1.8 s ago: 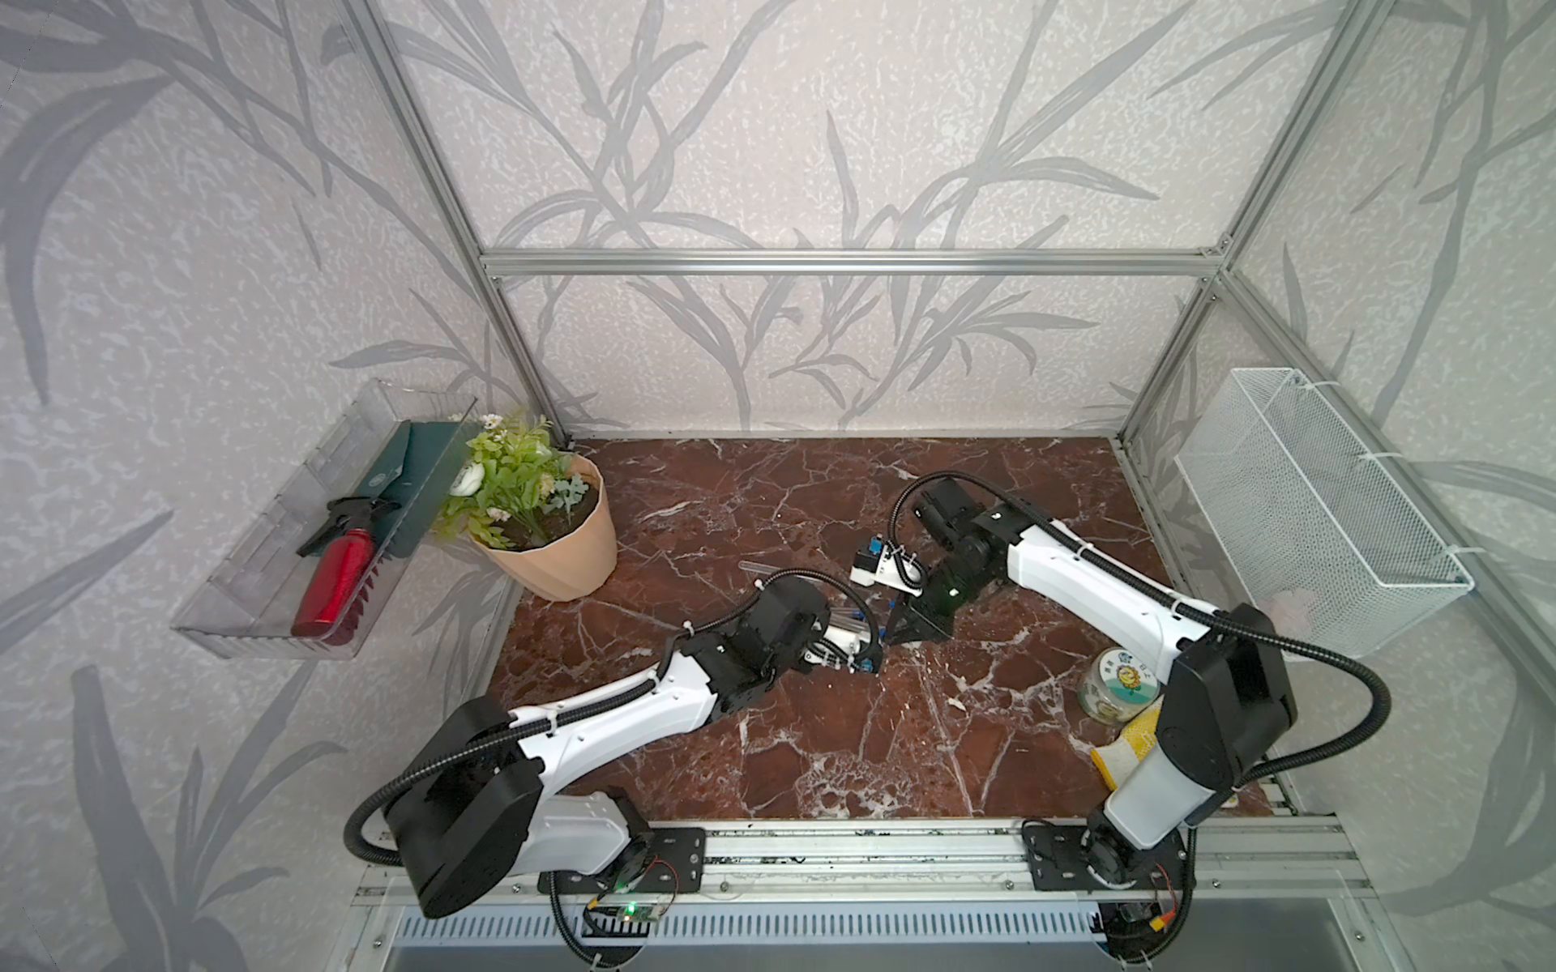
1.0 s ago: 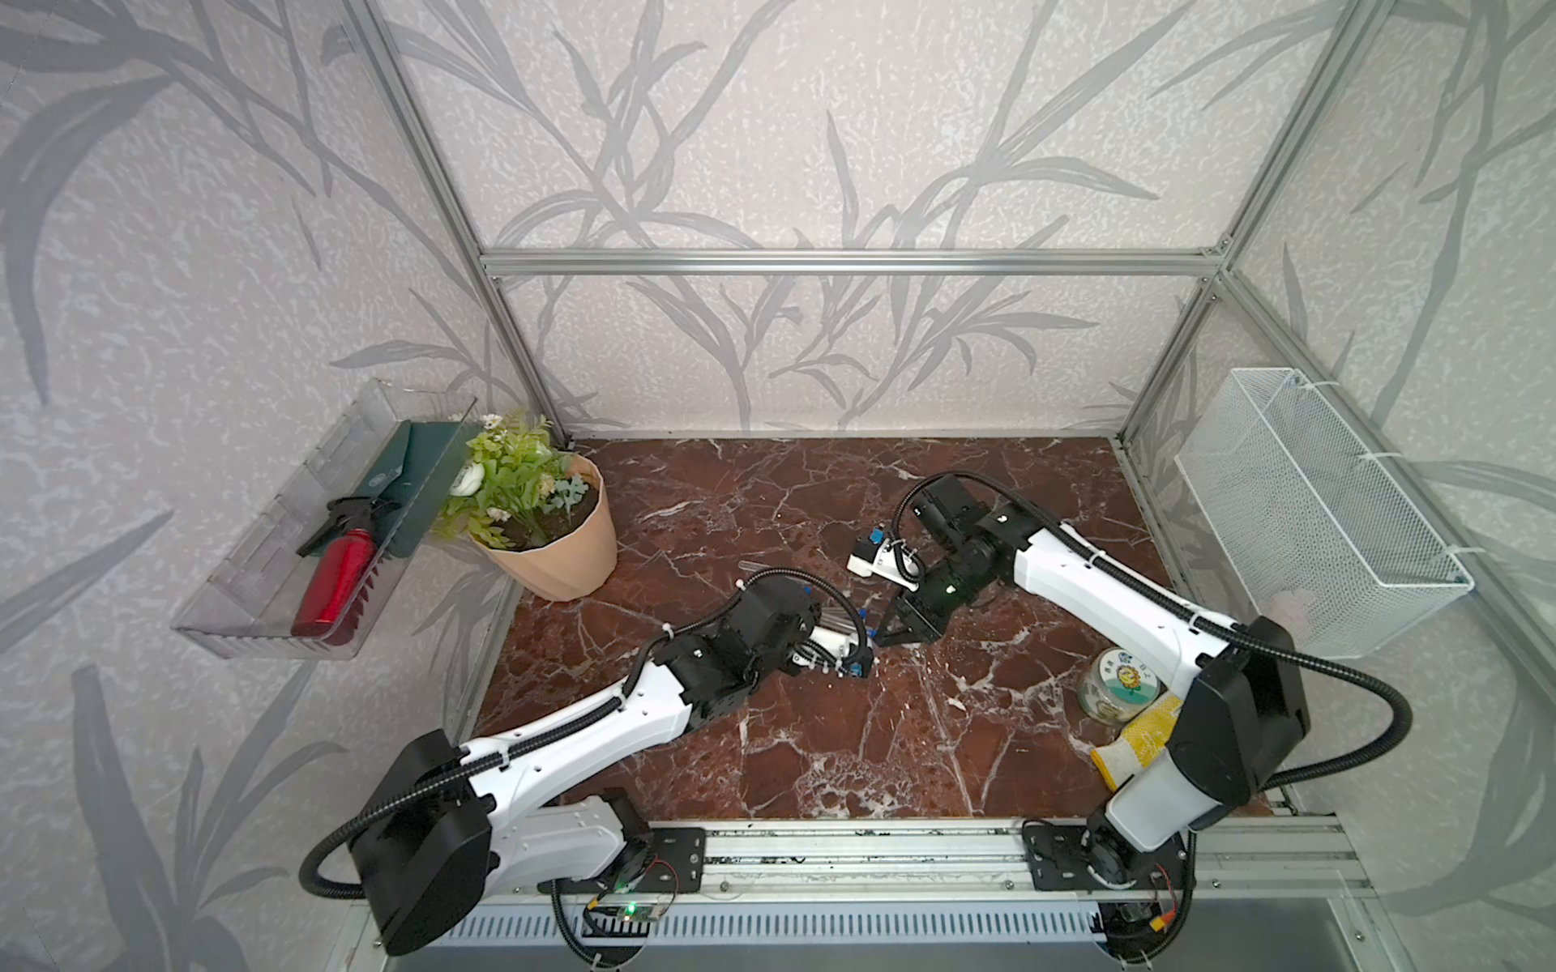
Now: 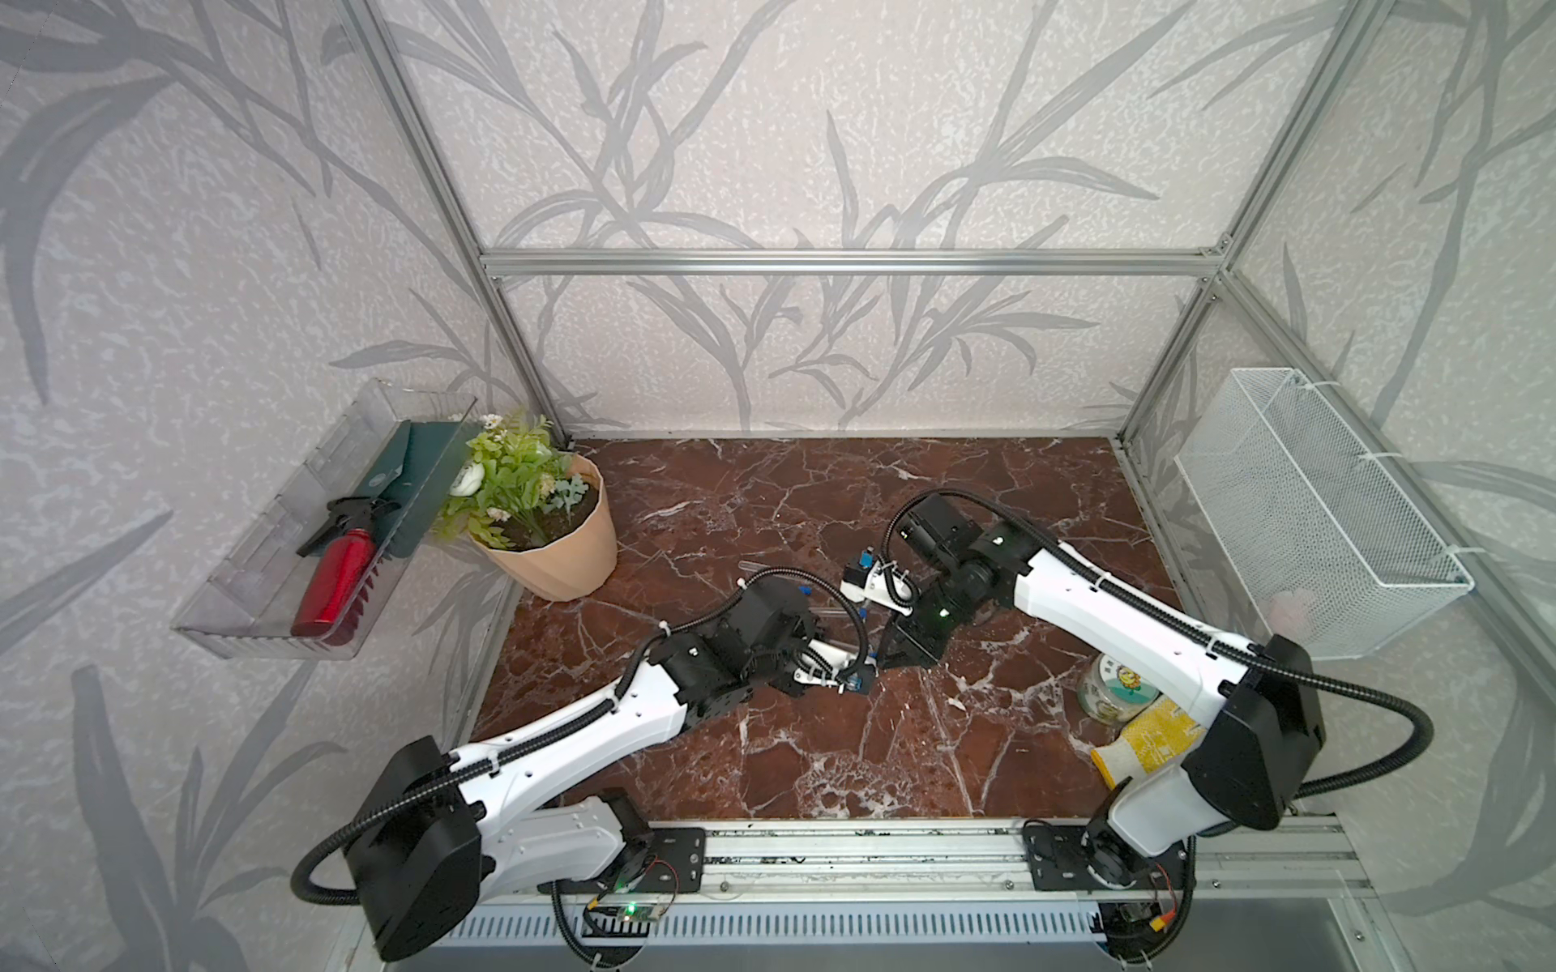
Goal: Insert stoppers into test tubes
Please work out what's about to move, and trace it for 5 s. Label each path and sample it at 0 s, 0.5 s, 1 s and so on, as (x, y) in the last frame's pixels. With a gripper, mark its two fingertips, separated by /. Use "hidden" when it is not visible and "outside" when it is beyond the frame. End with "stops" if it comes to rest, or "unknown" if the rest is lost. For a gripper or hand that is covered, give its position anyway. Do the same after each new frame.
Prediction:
clear test tube: (827, 668) (827, 676) (833, 716) (826, 677) (824, 661) (825, 649) stops
blue stopper: (870, 661) (868, 668) (888, 709) (875, 654) (871, 644) stops
left gripper: (800, 685)/(797, 673) (795, 690)/(793, 678) (801, 733)/(801, 719) (795, 703)/(787, 691) (799, 679)/(794, 668) (805, 661)/(803, 650) (812, 654)/(810, 642) (814, 654)/(812, 634) (812, 629)/(807, 610) (724, 637)/(710, 625) (711, 649)/(697, 635)
right gripper: (873, 656)/(878, 666) (866, 658)/(873, 671) (892, 569)/(911, 592) (927, 565)/(946, 590) (939, 580)/(959, 605) stops

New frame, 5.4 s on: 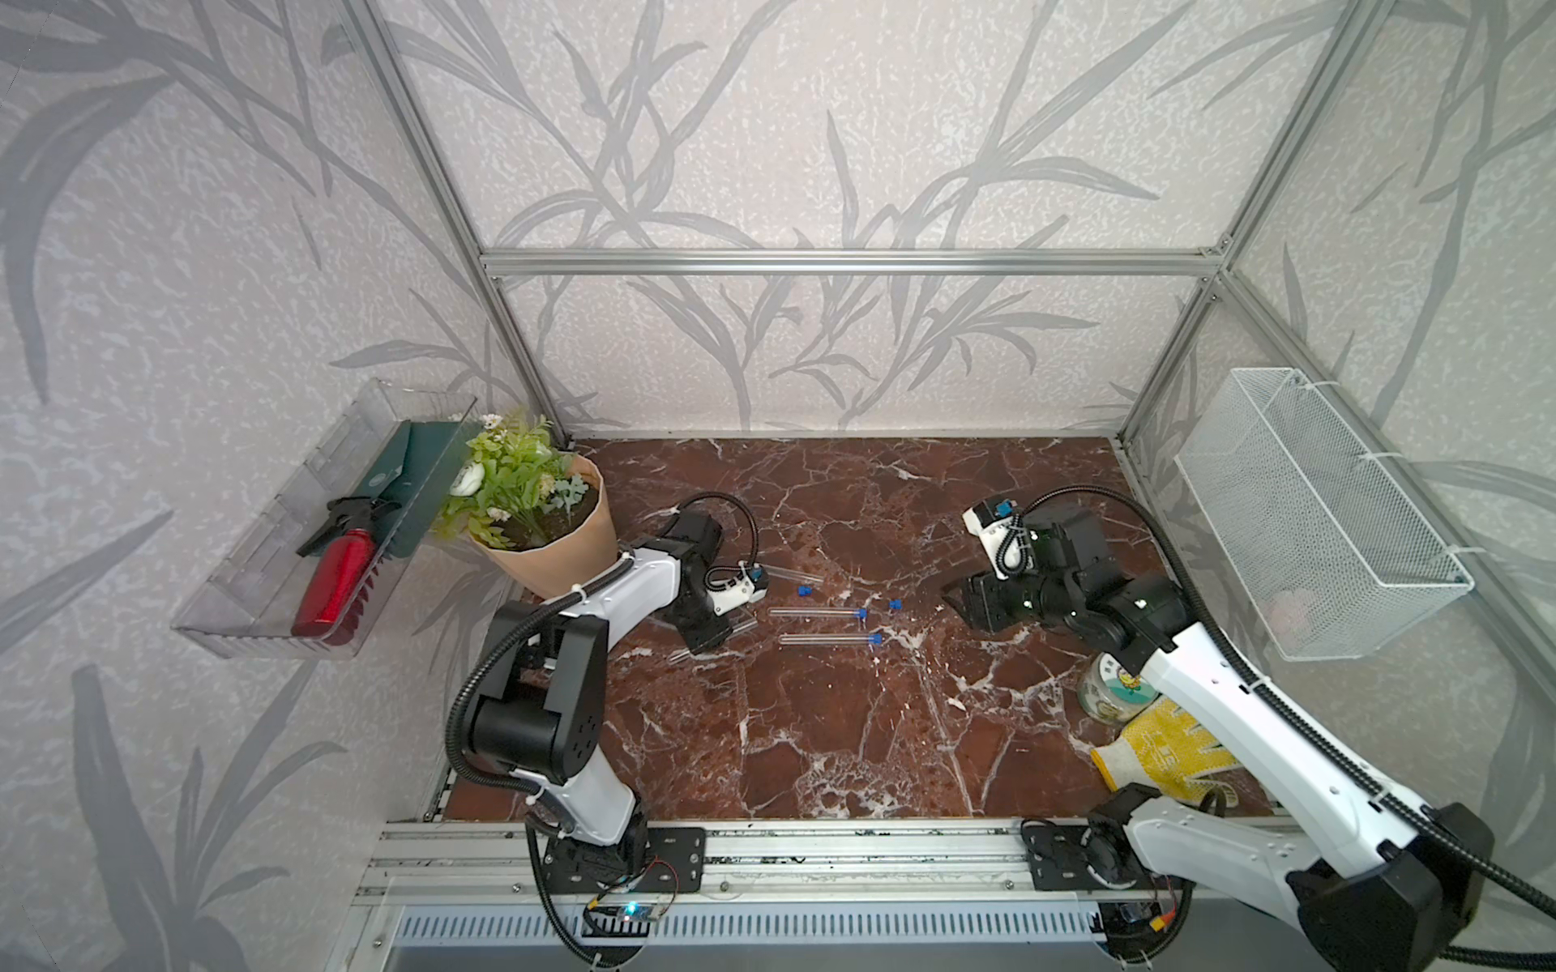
clear test tube: (698, 656) (698, 656) (698, 656) (706, 648) (731, 623) (768, 617) (797, 623) (806, 628) stops
left gripper: (708, 651)/(693, 637) (708, 653)/(693, 639) (708, 654)/(695, 641) (705, 652)/(697, 642) (712, 641)/(703, 632) (738, 644)/(728, 634) (763, 655)/(753, 645) (769, 658)/(760, 648) stops
right gripper: (943, 590)/(963, 615) (943, 590)/(963, 615) (943, 590)/(963, 615) (943, 590)/(963, 615) (933, 595)/(954, 618) (885, 598)/(904, 614) (845, 602)/(861, 613) (840, 607)/(855, 617) stops

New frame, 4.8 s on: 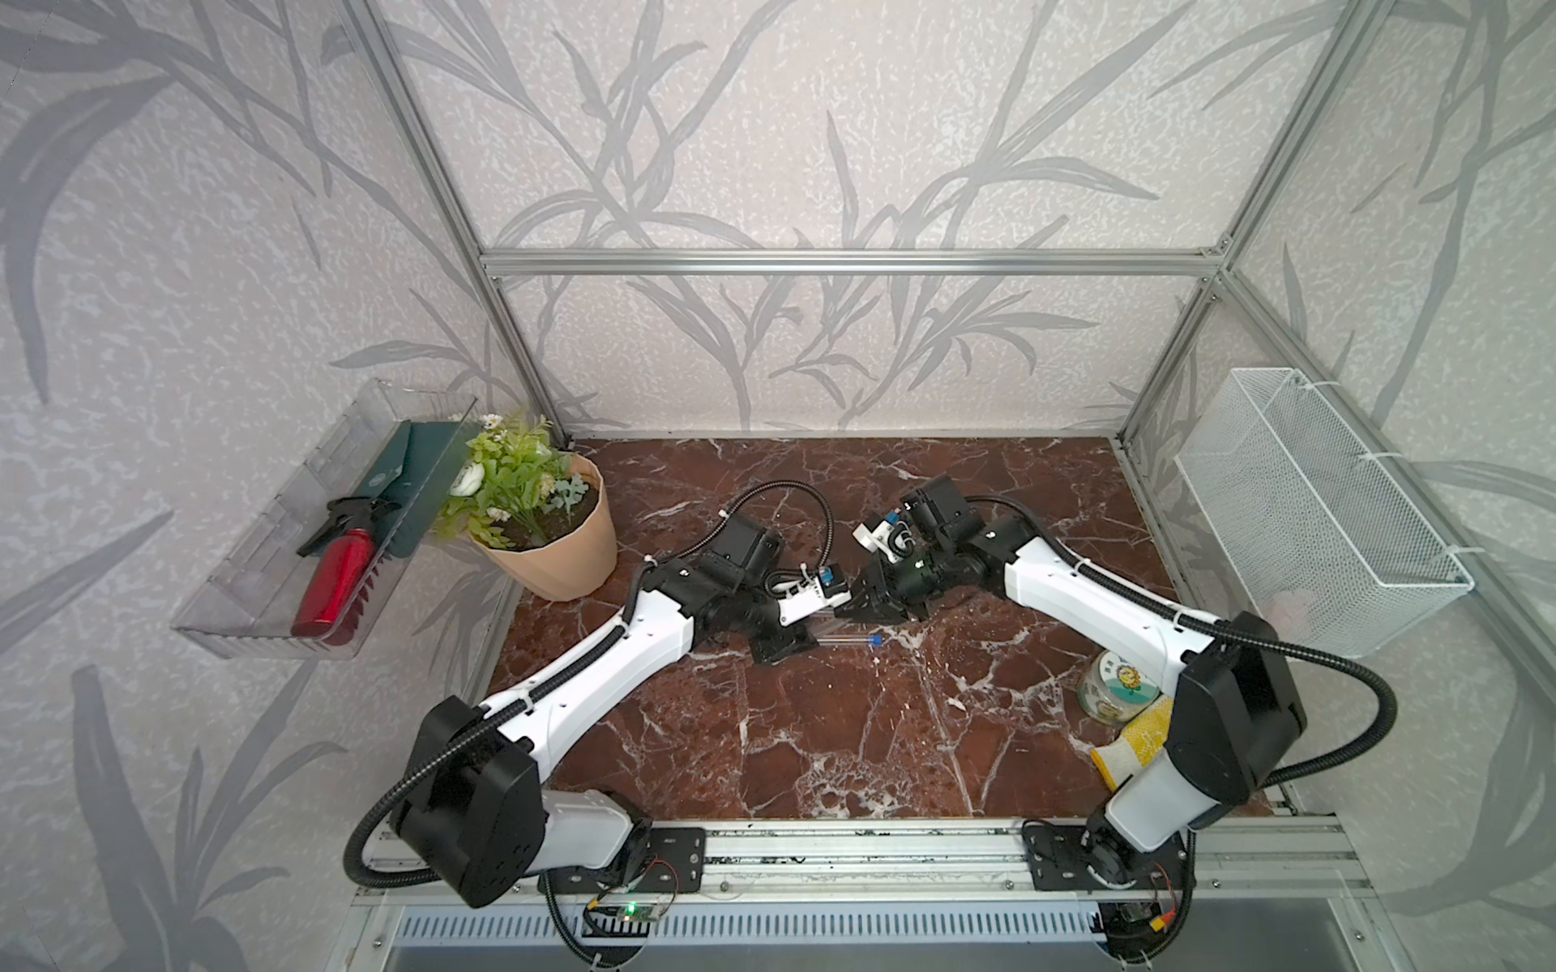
clear test tube: (810, 632) (800, 643) (796, 645) (793, 642) (790, 639) (782, 636) stops
right gripper: (834, 610)/(846, 620) (836, 608)/(848, 618) (856, 606)/(869, 617) (889, 605)/(902, 616) (921, 603)/(936, 615) (900, 601)/(910, 615) (895, 595)/(900, 612) stops

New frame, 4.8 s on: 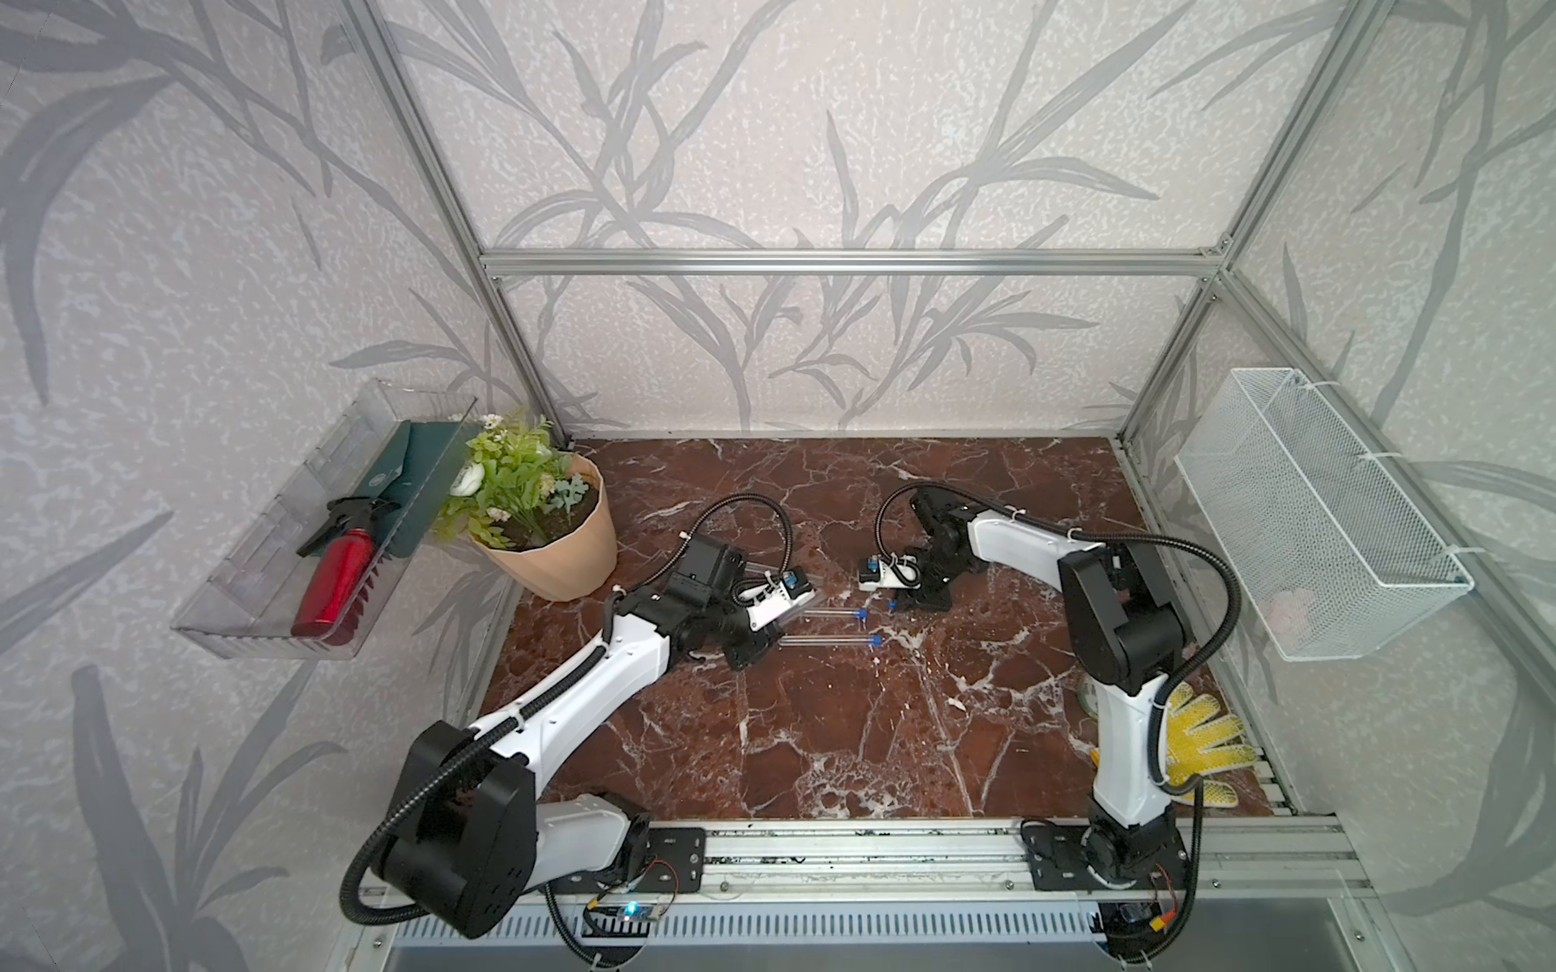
clear test tube: (776, 634) (778, 626) (792, 630) (809, 645) (814, 651) (814, 651) (818, 655) (819, 654) (818, 652) (817, 649) (827, 671)
blue stopper: (895, 605) (893, 595) (904, 607) (891, 627) (878, 634) (873, 634) (871, 639) (869, 643) (868, 641) (868, 637) (882, 659)
left gripper: (744, 666)/(734, 656) (746, 658)/(736, 648) (756, 658)/(746, 648) (770, 668)/(764, 657) (777, 673)/(772, 660) (780, 673)/(775, 661) (784, 675)/(779, 663) (787, 674)/(782, 662) (785, 672)/(780, 660) (780, 671)/(776, 659) (786, 691)/(782, 679)
right gripper: (895, 600)/(897, 610) (893, 590)/(897, 600) (904, 602)/(909, 611) (893, 623)/(898, 634) (882, 629)/(887, 641) (878, 629)/(883, 642) (874, 635)/(879, 647) (871, 638)/(876, 649) (868, 633)/(875, 643) (863, 622)/(875, 634) (863, 573)/(889, 594)

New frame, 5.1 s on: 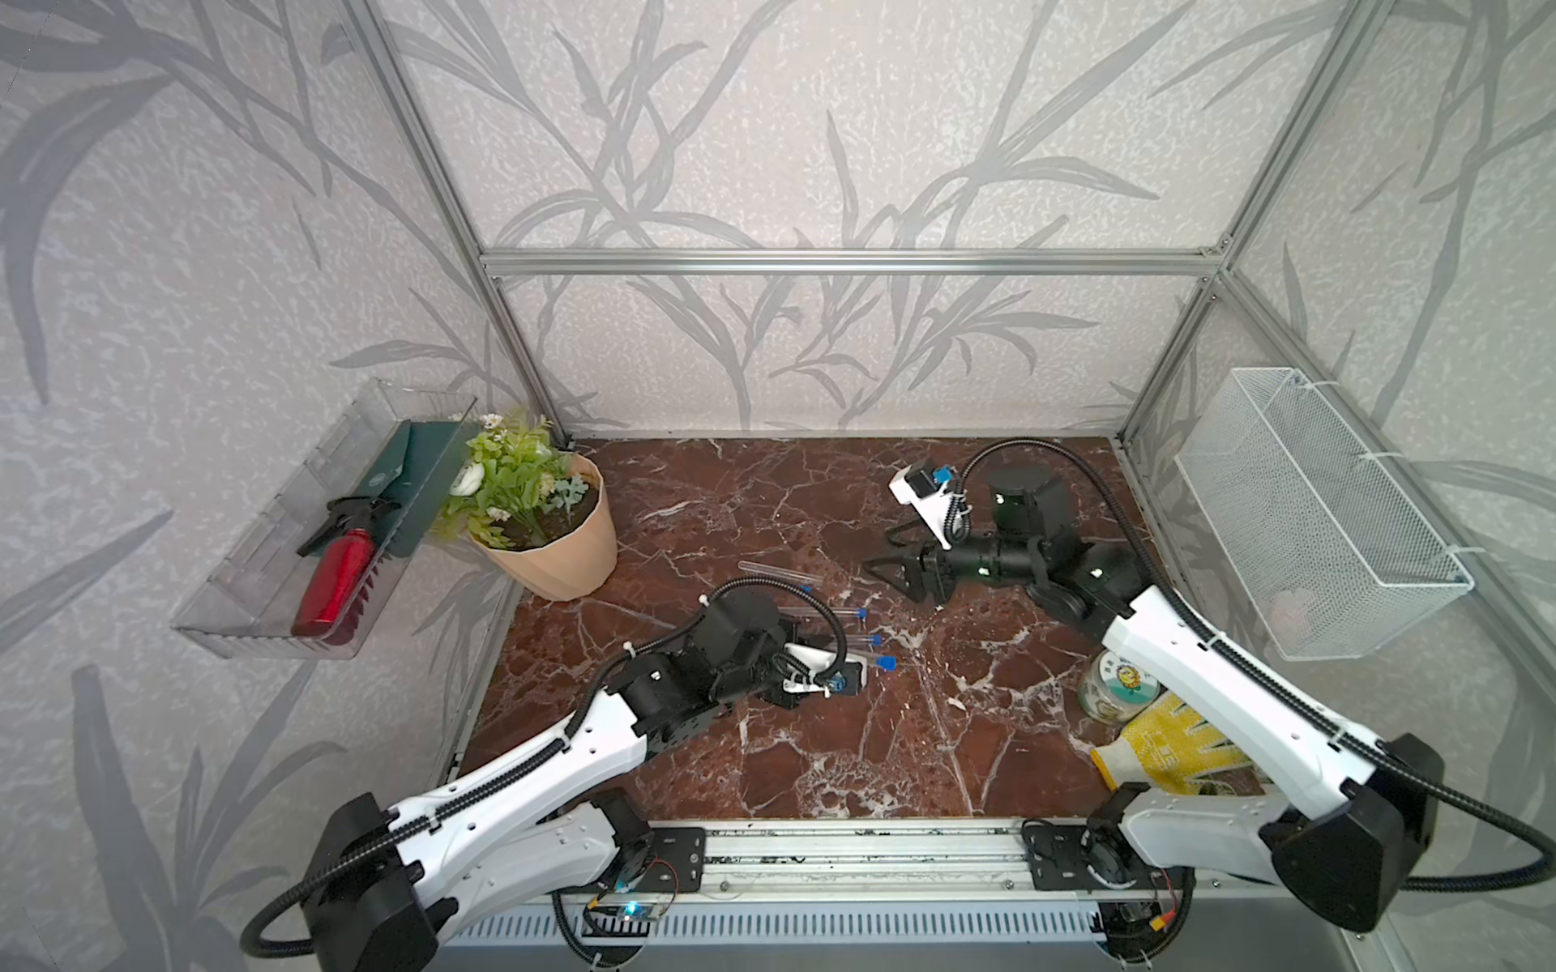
left gripper: (788, 695)/(783, 683) (771, 695)/(763, 683) (780, 686)/(775, 674) (793, 679)/(789, 667) (803, 679)/(800, 666) (810, 679)/(807, 664) (810, 672)/(806, 655) (810, 666)/(805, 646) (773, 623)/(759, 608) (764, 600)/(749, 585) (761, 580)/(750, 565)
right gripper: (863, 564)/(892, 586) (909, 573)/(929, 598) (925, 593)/(946, 613) (948, 599)/(968, 620) (953, 602)/(972, 624) (953, 605)/(973, 627) (954, 602)/(974, 624) (956, 600)/(975, 622) (946, 589)/(966, 613) (920, 581)/(940, 604) (910, 582)/(930, 603)

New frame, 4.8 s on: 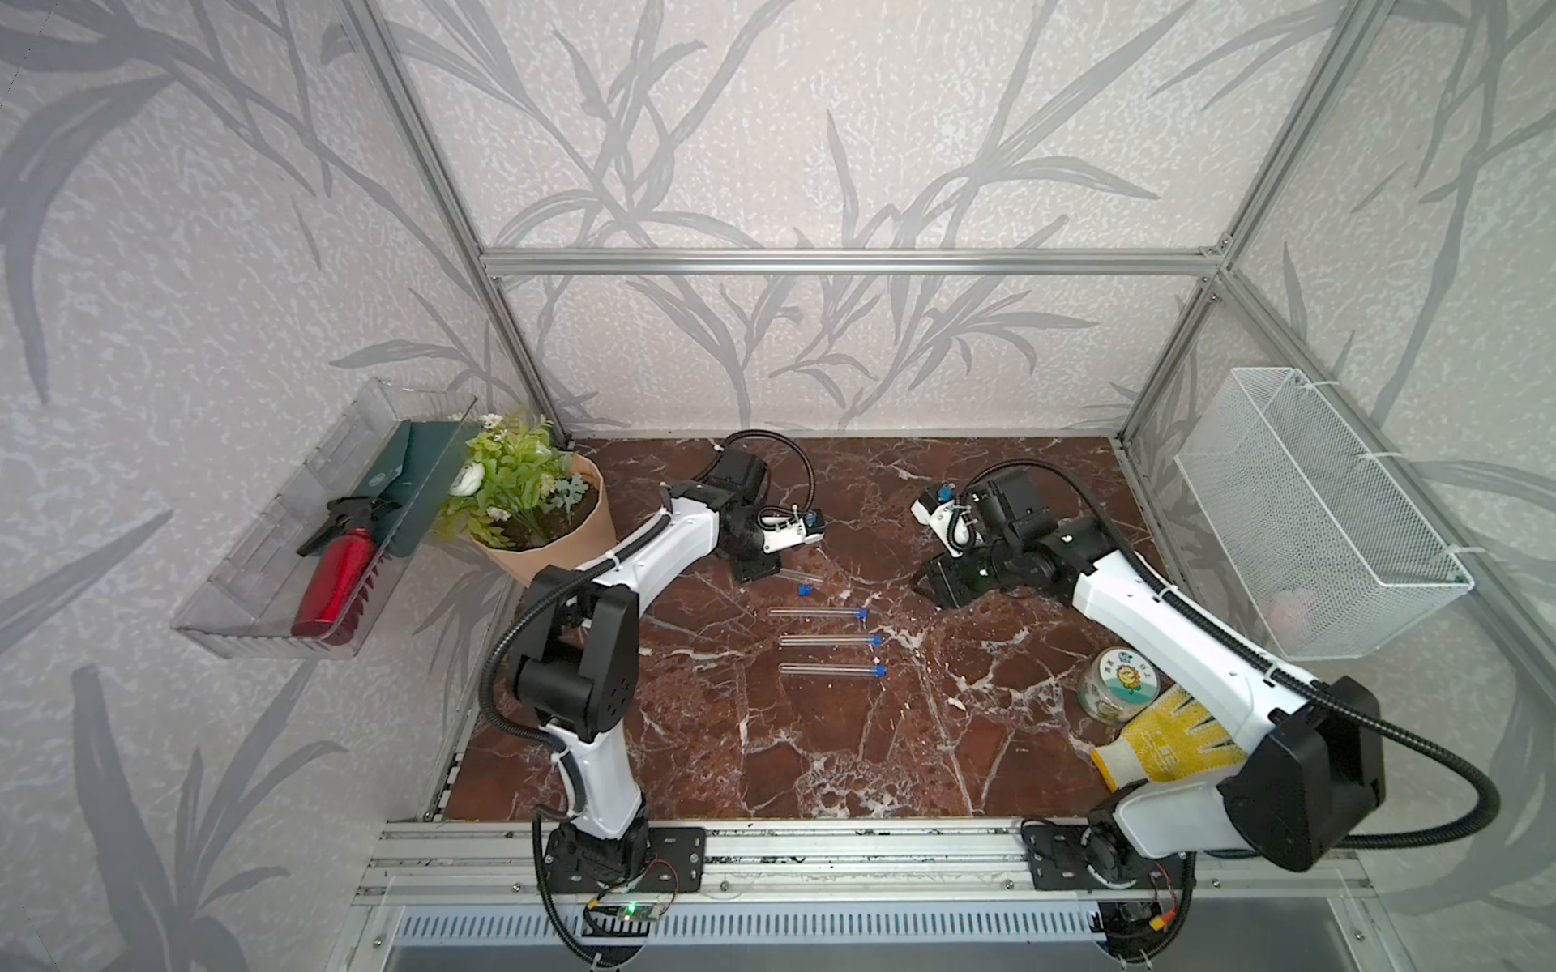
clear test tube: (778, 571) (778, 571) (778, 571) (780, 573) (783, 569) (786, 555) (793, 536) (805, 573) (809, 582) stops
left gripper: (761, 581)/(746, 566) (761, 579)/(757, 562) (763, 578)/(762, 561) (763, 578)/(763, 565) (763, 575)/(762, 566) (761, 571)/(757, 561) (760, 571)/(752, 561) (767, 609)/(757, 599) (772, 617)/(762, 607) stops
right gripper: (912, 581)/(931, 603) (908, 585)/(927, 605) (905, 586)/(924, 603) (905, 586)/(924, 603) (906, 585)/(926, 602) (910, 577)/(929, 596) (883, 556)/(902, 572) (846, 540)/(862, 549) (844, 554)/(859, 562) (840, 564)/(855, 571) (837, 568)/(852, 575)

